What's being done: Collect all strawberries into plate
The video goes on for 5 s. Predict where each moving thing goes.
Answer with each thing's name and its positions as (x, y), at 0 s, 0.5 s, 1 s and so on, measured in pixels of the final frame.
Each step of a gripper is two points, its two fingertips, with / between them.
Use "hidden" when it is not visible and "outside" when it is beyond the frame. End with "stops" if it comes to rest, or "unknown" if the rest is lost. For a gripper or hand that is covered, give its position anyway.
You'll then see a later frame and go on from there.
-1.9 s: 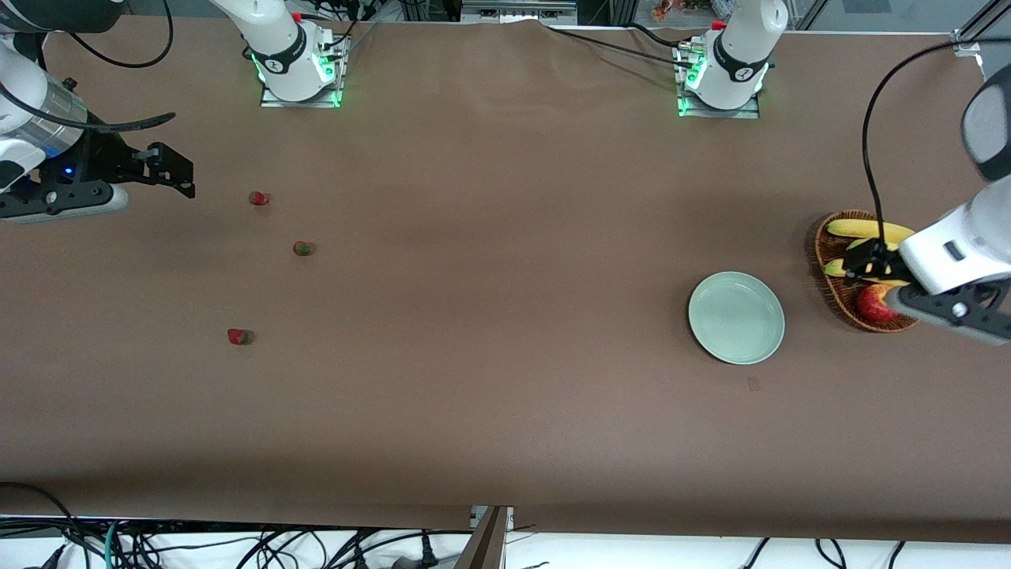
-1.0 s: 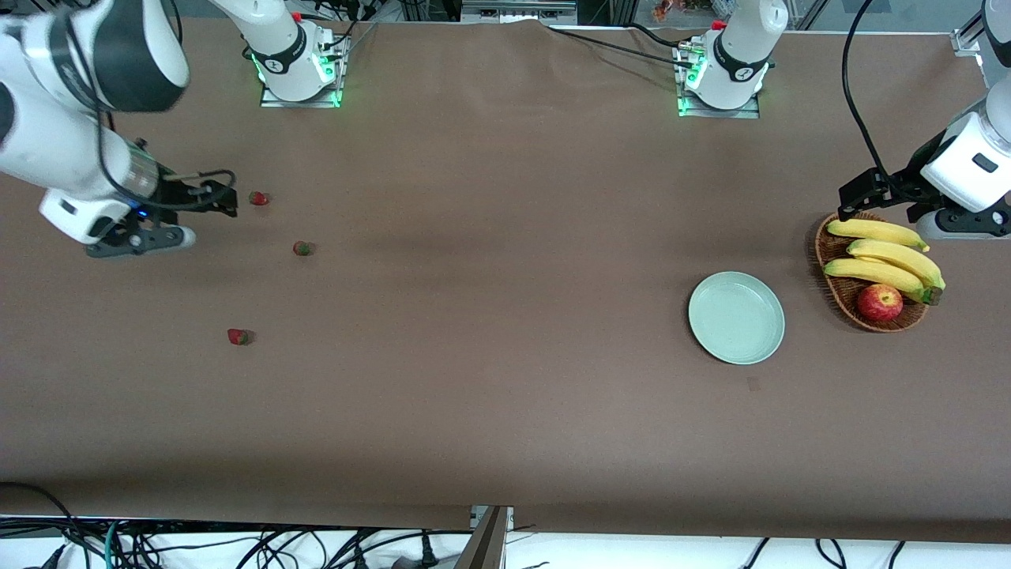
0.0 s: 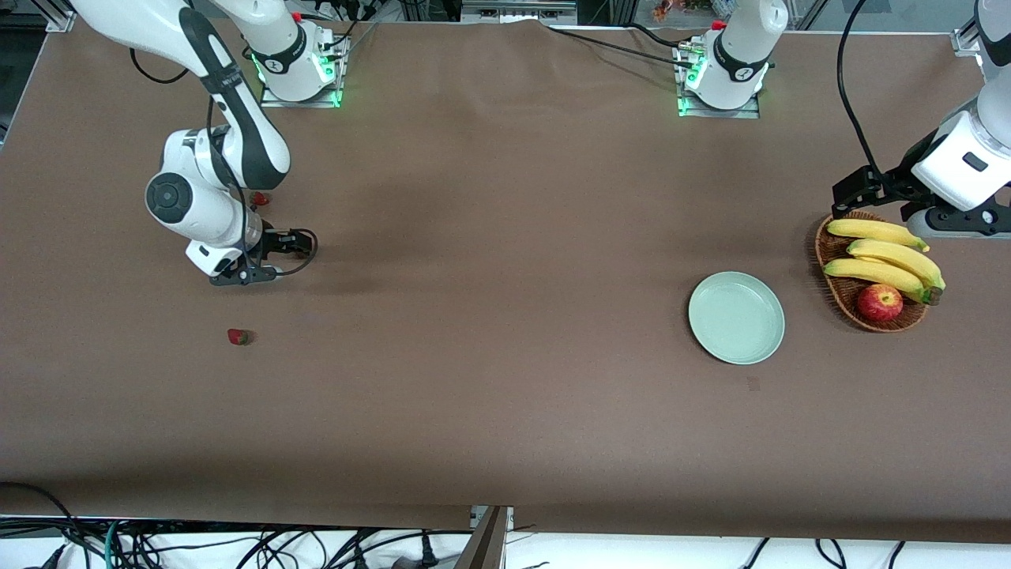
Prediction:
dark red strawberry with green top: (302, 248) hidden hidden hidden hidden hidden hidden (607, 299) (607, 299) (607, 299) hidden
robot's left gripper: (835, 213)/(898, 215) (834, 211)/(897, 213) (834, 211)/(896, 212) (832, 208)/(895, 209) (832, 206)/(895, 208) (832, 206)/(894, 207) (832, 206)/(894, 207) (825, 207)/(887, 208) (705, 259)/(753, 268) (611, 297)/(653, 309) (591, 297)/(630, 309)
robot's right gripper: (265, 256)/(304, 253) (278, 254)/(312, 251) (293, 251)/(309, 250) (313, 252)/(328, 252) (407, 267)/(423, 270) (539, 272)/(553, 277) (586, 262)/(602, 274) (494, 269)/(529, 290) (327, 297)/(372, 300) (221, 334)/(266, 321) (207, 340)/(246, 322)

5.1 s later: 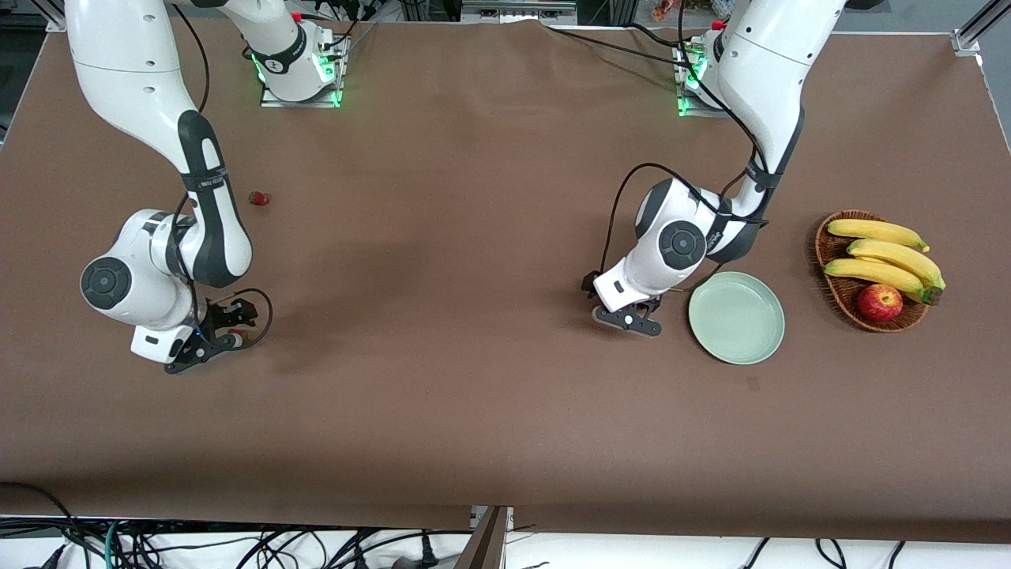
red strawberry: (237, 337) (244, 337) (275, 331) (379, 299) (522, 262) (557, 266) hidden hidden hidden hidden hidden
robot's left gripper: (590, 294)/(628, 306) (602, 298)/(616, 303) (666, 289)/(681, 297) (753, 302)/(764, 313) (737, 311)/(749, 328) (748, 291)/(778, 328) (675, 274)/(717, 296) (577, 266)/(621, 270) (559, 274)/(599, 278) (552, 270)/(589, 274) (564, 271)/(578, 272)
robot's right gripper: (212, 339)/(249, 323) (228, 335)/(244, 327) (263, 331)/(275, 326) (376, 290)/(389, 291) (526, 255)/(537, 259) (558, 248)/(579, 261) (433, 245)/(477, 261) (284, 237)/(330, 240) (213, 208)/(254, 208) (226, 197)/(263, 199) (229, 201)/(256, 202)

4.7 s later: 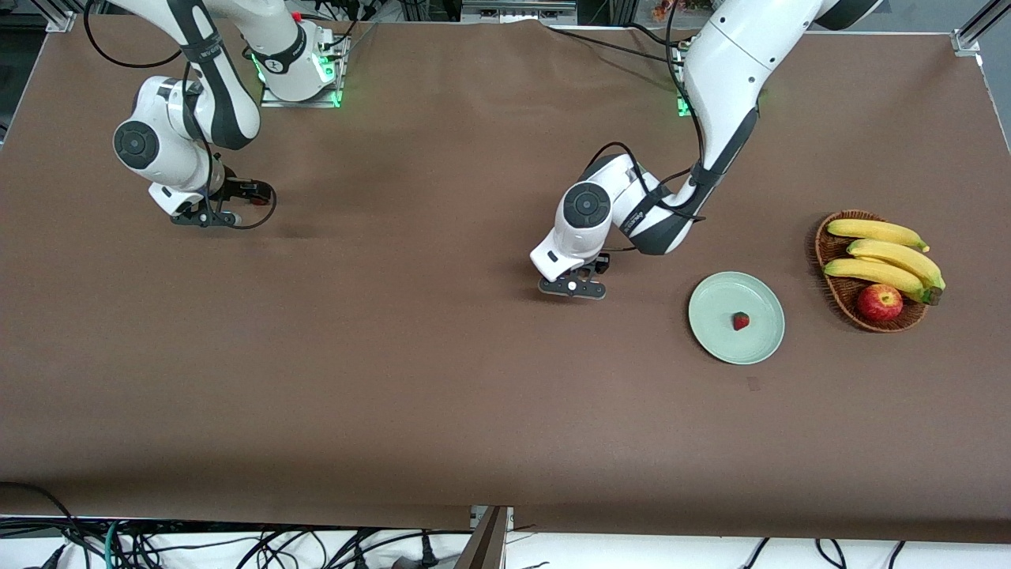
red strawberry: (258, 198) (258, 198) (258, 198) (258, 198) hidden hidden hidden (573, 321) (572, 320) (570, 318) hidden
robot's left gripper: (553, 267)/(584, 271) (579, 279)/(593, 282) (664, 296)/(678, 303) (726, 310)/(736, 321) (710, 308)/(723, 324) (722, 296)/(752, 330) (739, 285)/(780, 312) (728, 282)/(773, 303) (712, 280)/(757, 298) (622, 289)/(667, 301) (559, 298)/(598, 310)
robot's right gripper: (227, 197)/(263, 199) (230, 201)/(256, 203) (240, 196)/(272, 200) (246, 197)/(272, 200) (258, 201)/(268, 201) (275, 231)/(285, 231) (389, 268)/(401, 270) (543, 283)/(552, 287) (550, 277)/(578, 295) (443, 281)/(485, 299) (306, 271)/(358, 278)

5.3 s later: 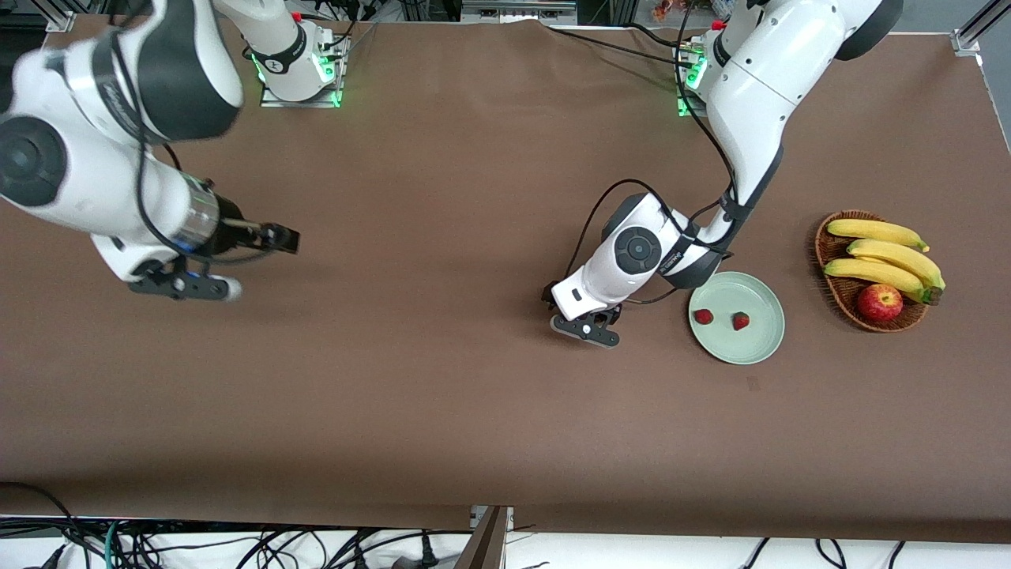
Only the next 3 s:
robot's left gripper: (552, 306)/(590, 319) (570, 319)/(584, 324) (625, 305)/(639, 311) (747, 306)/(758, 317) (758, 297)/(775, 316) (778, 285)/(815, 320) (808, 225)/(870, 249)
robot's right gripper: (237, 241)/(292, 247) (179, 188)/(234, 189) (148, 191)/(206, 192) (121, 195)/(185, 197) (118, 212)/(182, 216) stops

